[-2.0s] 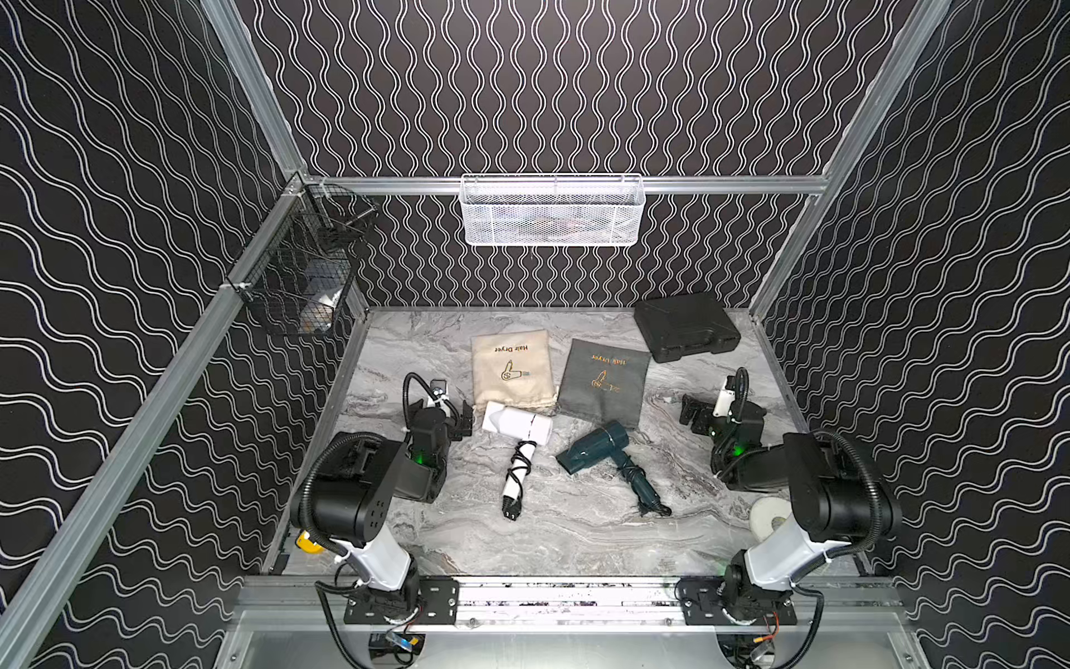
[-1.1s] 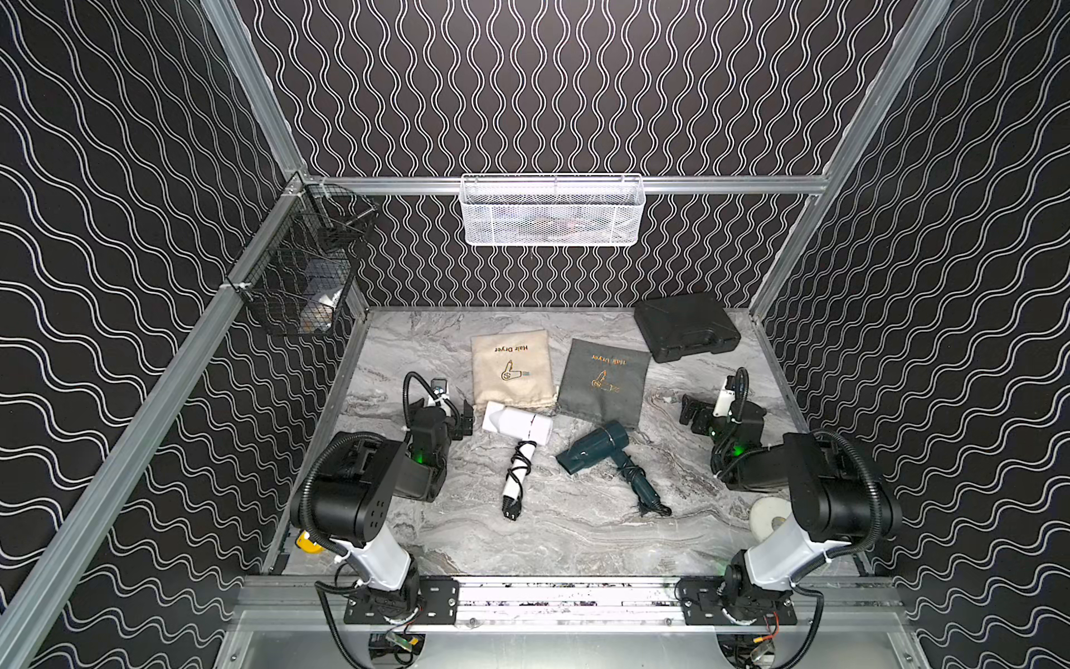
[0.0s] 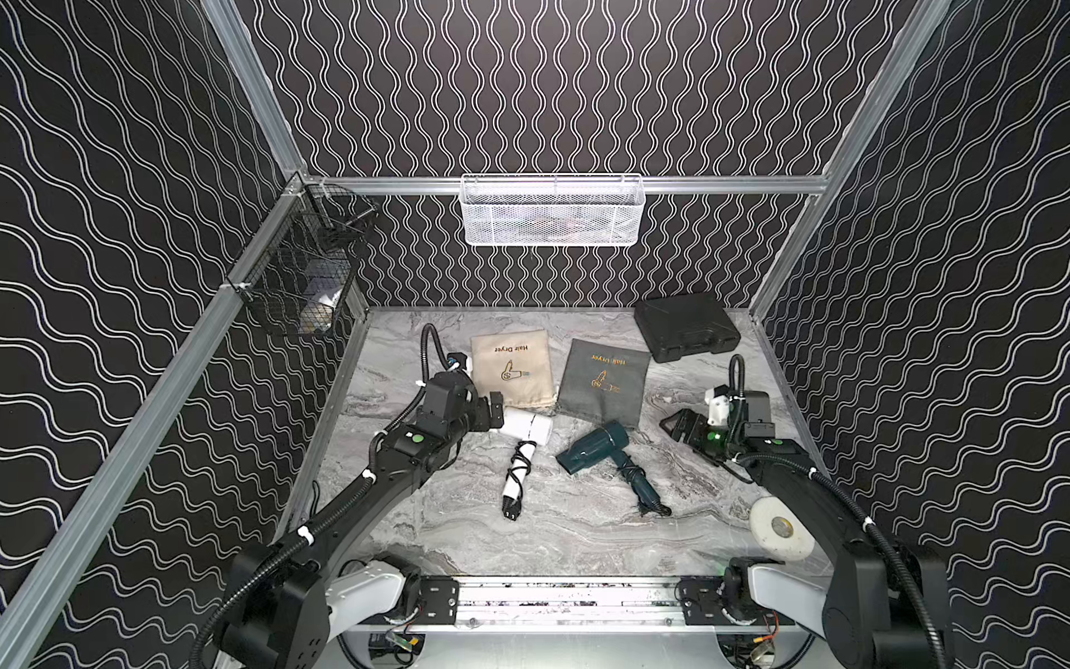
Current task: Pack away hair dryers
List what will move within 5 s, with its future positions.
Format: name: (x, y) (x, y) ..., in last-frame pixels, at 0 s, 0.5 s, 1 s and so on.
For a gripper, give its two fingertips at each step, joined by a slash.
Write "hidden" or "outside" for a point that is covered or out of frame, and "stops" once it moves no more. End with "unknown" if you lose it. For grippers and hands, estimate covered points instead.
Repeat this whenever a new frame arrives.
dark teal hair dryer: (614, 462) (614, 462) (614, 462) (620, 458) (615, 444) (605, 435) (596, 431) (593, 430) (591, 432) (589, 431) (585, 424)
robot's left gripper: (459, 398)/(501, 398) (496, 407)/(533, 415) (502, 407)/(538, 416) (505, 409)/(541, 418) (516, 401)/(551, 412) (559, 386)/(584, 400) (567, 402)/(589, 418) (578, 411)/(595, 426) (584, 417)/(595, 426) (581, 419)/(597, 427) (582, 409)/(599, 414)
robot's right gripper: (662, 423)/(688, 440) (628, 467)/(659, 477) (618, 484)/(648, 487) (627, 483)/(642, 484) (623, 475)/(635, 474) (620, 461)/(633, 456) (613, 459)/(626, 451) (611, 460)/(624, 451) (611, 461)/(624, 451) (607, 457)/(620, 450) (603, 443)/(617, 440)

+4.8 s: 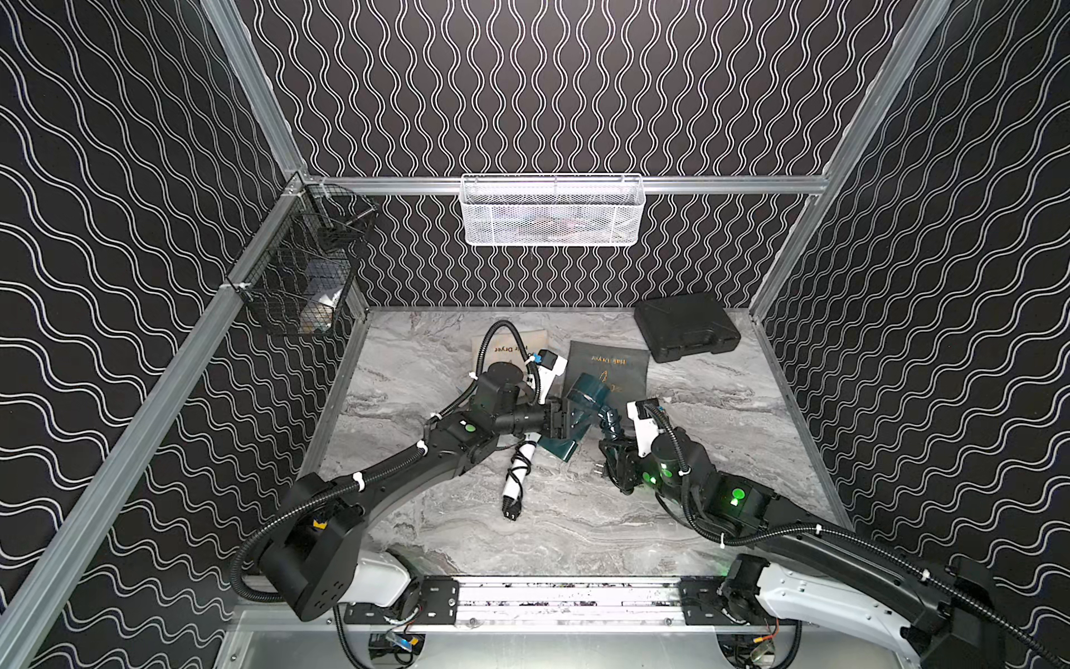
dark teal hair dryer: (585, 426) (583, 420) (578, 415) (577, 415) (573, 419) (573, 421) (576, 424) (578, 415) (578, 408) stops
robot's left gripper: (580, 410)/(598, 416) (580, 397)/(597, 404) (571, 391)/(586, 400) (572, 393)/(585, 405) (573, 396)/(585, 408) (570, 403)/(584, 412) (571, 403)/(584, 413) (572, 393)/(587, 398) (576, 393)/(587, 391) stops
robot's right gripper: (601, 445)/(614, 441) (601, 452)/(635, 442) (607, 453)/(636, 442) (597, 456)/(610, 449) (593, 454)/(597, 451) (582, 452)/(586, 451) (572, 447)/(577, 446) (601, 440)/(620, 434) (602, 436)/(619, 429) (606, 411)/(611, 411) (599, 410)/(601, 410)

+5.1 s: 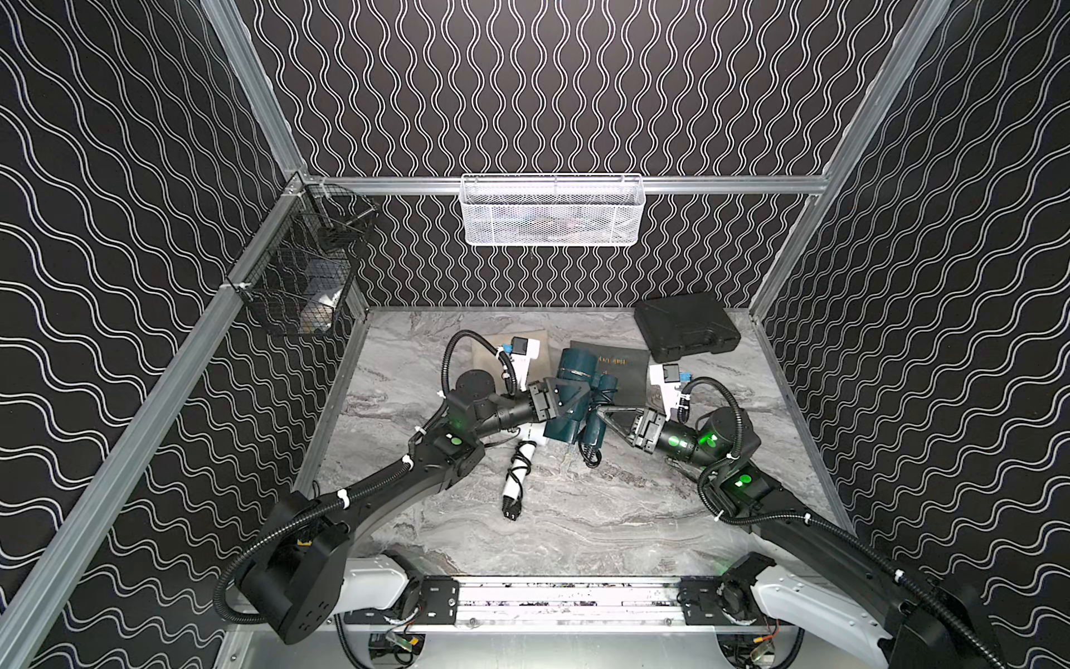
dark teal hair dryer: (580, 403) (583, 400) (596, 396) (629, 399) (661, 410) (673, 427) (678, 441) (685, 451) (694, 455) stops
grey drawstring pouch: (604, 383) (604, 383) (604, 383) (604, 383) (604, 383) (604, 384) (613, 389) (622, 406) (622, 420) stops
robot's left gripper: (577, 389)/(588, 387) (581, 387)/(591, 385) (583, 386)/(594, 383) (561, 394)/(590, 396) (573, 402)/(594, 411) (582, 408)/(599, 419) (593, 415)/(605, 423) (613, 440)/(622, 445) (601, 452)/(620, 464) (599, 465)/(610, 474) (623, 470)/(635, 477)
robot's right gripper: (598, 410)/(600, 410) (593, 409)/(594, 410) (597, 407)/(598, 408) (637, 398)/(639, 405) (670, 404)/(672, 415) (677, 431)/(683, 443) (680, 442)/(687, 453) (685, 451)/(693, 463) (694, 453)/(703, 465) stops

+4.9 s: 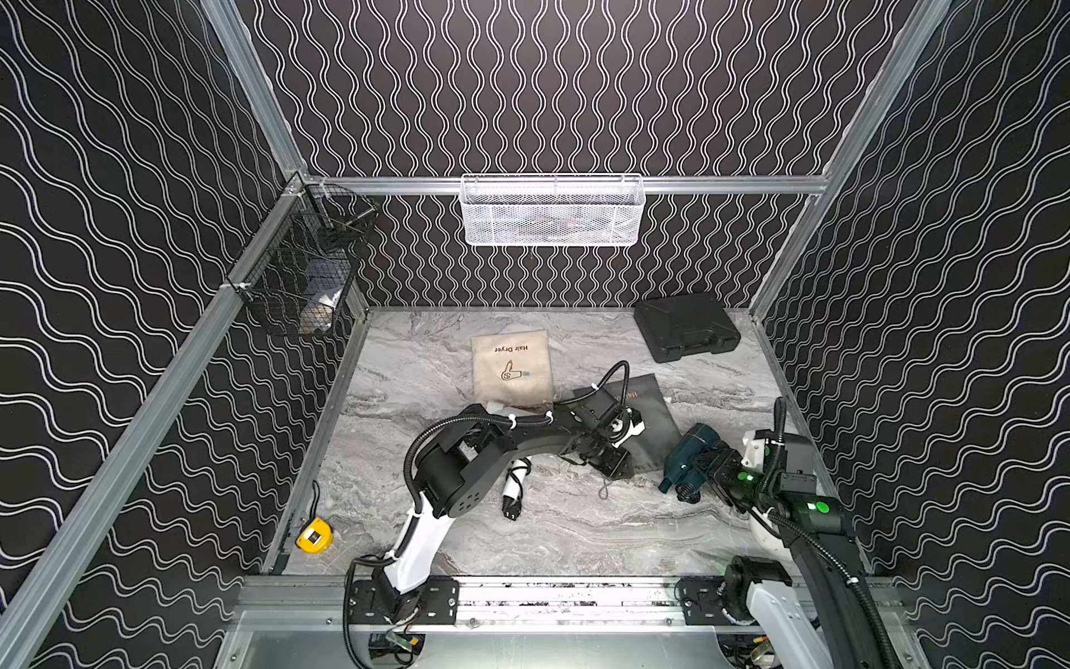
dark teal hair dryer: (694, 460) (698, 458) (699, 459) (696, 462) (694, 463) (692, 465) (691, 466) (687, 462) (682, 456) (672, 454) (661, 453)
robot's left gripper: (622, 471)/(632, 477) (620, 460)/(634, 471) (617, 471)/(629, 486) (618, 461)/(629, 477) (619, 463)/(629, 479) (624, 471)/(628, 477) (626, 472)/(630, 477) (627, 472)/(628, 473) (620, 438)/(622, 439) (628, 423)/(630, 423) (627, 412)/(628, 412)
robot's right gripper: (694, 460)/(703, 472) (702, 456)/(711, 468) (699, 459)/(708, 471) (696, 462)/(706, 473) (694, 462)/(704, 474) (694, 464)/(703, 476) (693, 465)/(703, 477) (693, 465)/(702, 477) (686, 456)/(694, 467) (676, 454)/(684, 462) (650, 462)/(662, 465)

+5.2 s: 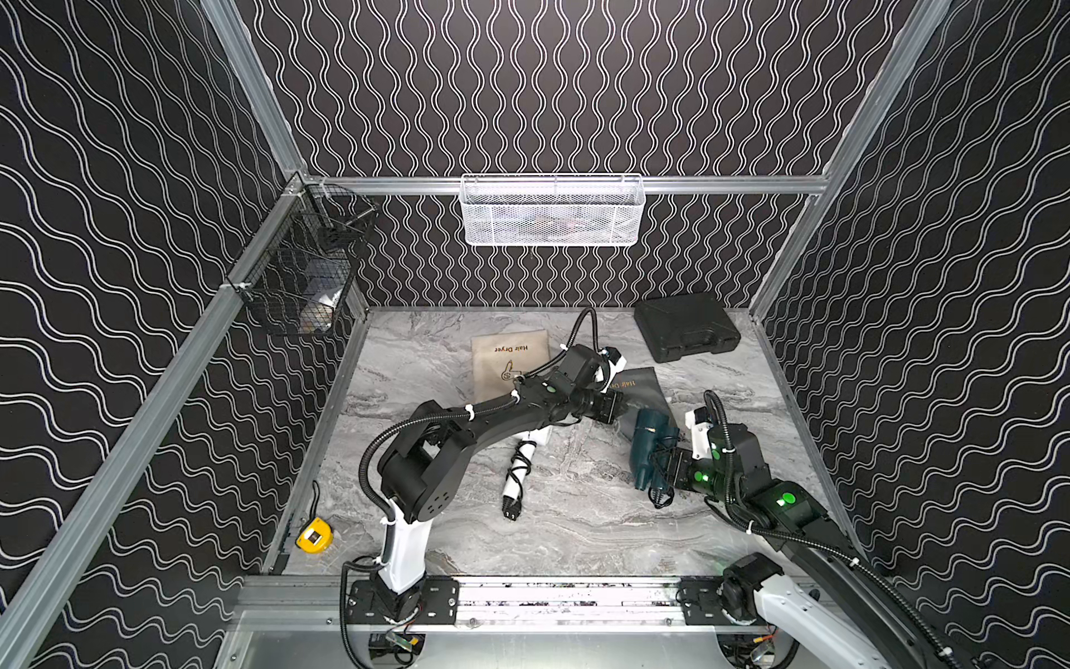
dark teal hair dryer: (655, 453) (650, 453) (645, 453) (640, 450) (640, 449) (644, 448) (641, 451) (642, 448) (643, 441) (644, 435) (645, 429)
robot's left gripper: (625, 407)/(627, 408) (631, 394)/(632, 395) (631, 395)/(632, 396) (643, 399)/(644, 400) (645, 405)/(647, 406) (642, 411)/(643, 412) (634, 422)/(635, 423) (630, 432)/(631, 432) (629, 441)/(630, 442) (623, 442)/(624, 443) (619, 450)/(620, 451)
robot's right gripper: (653, 458)/(666, 460) (649, 459)/(663, 461) (642, 460)/(657, 461) (634, 454)/(649, 453) (635, 458)/(650, 457) (642, 448)/(655, 450) (637, 449)/(647, 451) (639, 443)/(648, 447) (636, 442)/(642, 447) (643, 438)/(648, 443) (648, 421)/(650, 428)

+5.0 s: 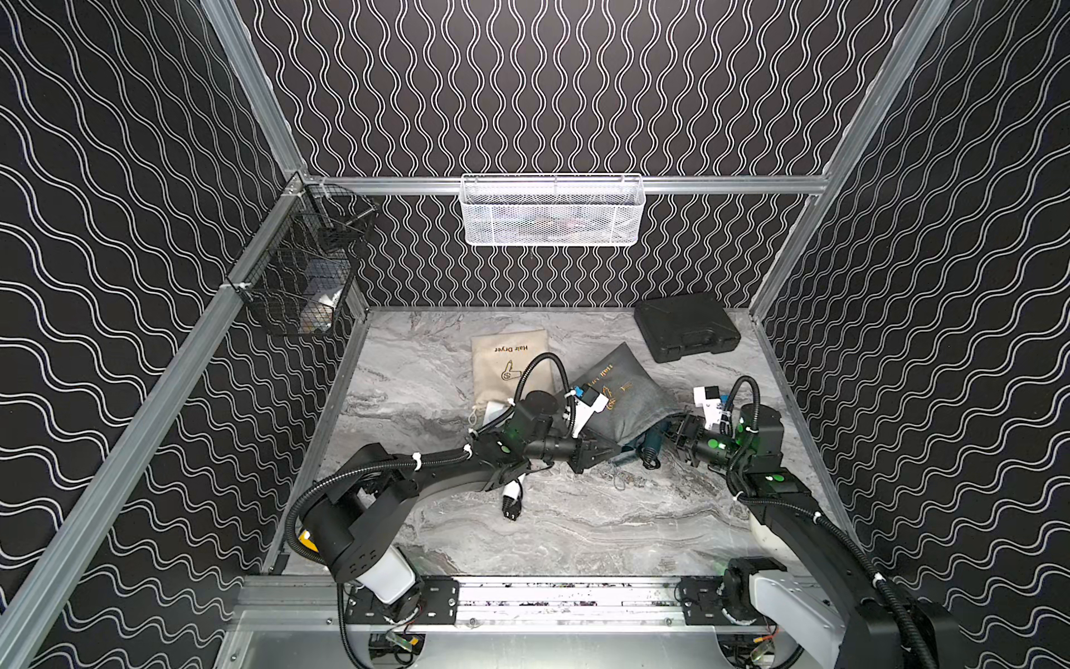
grey drawstring pouch: (627, 400) (634, 403) (641, 407) (645, 410) (646, 409) (647, 408) (648, 406) (645, 405) (640, 412) stops
robot's left gripper: (620, 450)/(620, 451) (630, 448)/(631, 449) (639, 452)/(640, 453) (647, 454)/(648, 455) (647, 455)/(648, 455) (643, 454)/(644, 454) (644, 450)/(645, 451) (641, 449)/(643, 449) (635, 452)/(636, 452) (630, 450)/(631, 450) (630, 444)/(631, 445)
robot's right gripper: (648, 420)/(651, 428) (652, 414)/(656, 423) (655, 412)/(659, 423) (655, 412)/(660, 423) (650, 416)/(656, 426) (652, 413)/(657, 423) (654, 411)/(659, 422) (649, 413)/(654, 423) (643, 422)/(648, 432) (643, 426)/(653, 444) (643, 434)/(658, 455)

